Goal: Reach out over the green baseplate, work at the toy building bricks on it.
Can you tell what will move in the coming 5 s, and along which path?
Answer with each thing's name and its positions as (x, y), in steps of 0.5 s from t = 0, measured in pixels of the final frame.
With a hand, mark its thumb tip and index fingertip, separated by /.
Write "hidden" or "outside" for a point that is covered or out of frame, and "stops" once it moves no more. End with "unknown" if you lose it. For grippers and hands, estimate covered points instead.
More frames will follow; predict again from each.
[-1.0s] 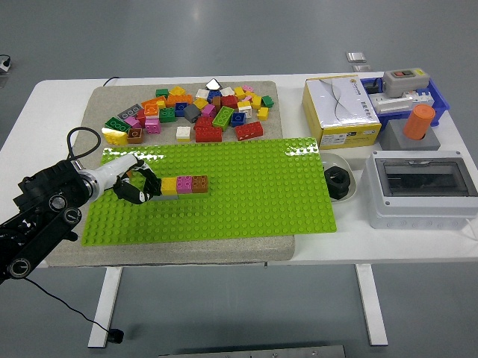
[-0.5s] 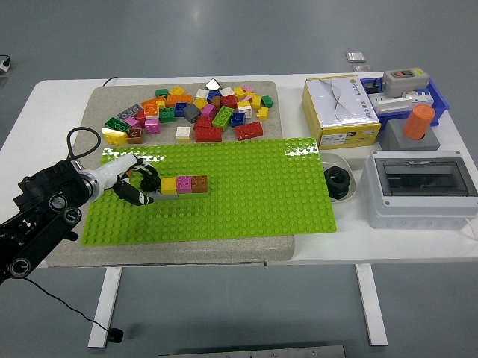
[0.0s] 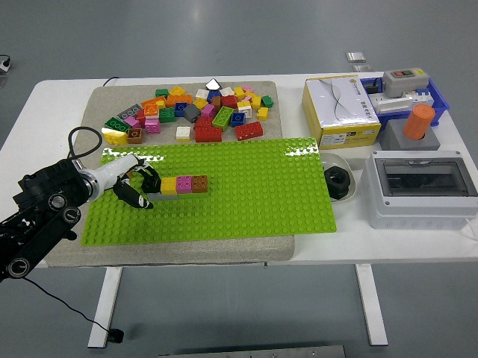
white and black robot hand: (153, 207)/(155, 175) (134, 186)/(140, 157) (125, 180)/(134, 153) (141, 191)/(149, 163) (142, 201)/(147, 174) (146, 206)/(150, 179) (148, 208)/(152, 182) (151, 209)/(153, 183) (153, 210)/(153, 183) (154, 210)/(153, 184) (148, 199)/(146, 175)

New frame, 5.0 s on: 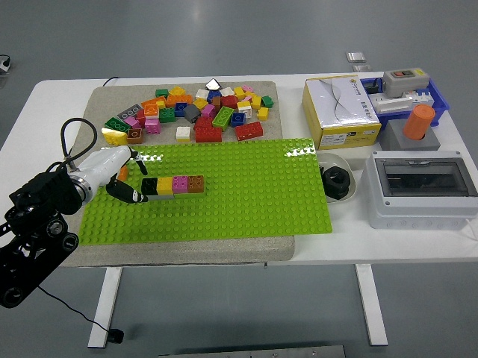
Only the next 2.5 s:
white and black robot hand: (148, 199)/(146, 175) (101, 181)/(102, 146) (64, 182)/(68, 135) (45, 192)/(53, 145) (58, 173)/(64, 148) (62, 160)/(64, 157)

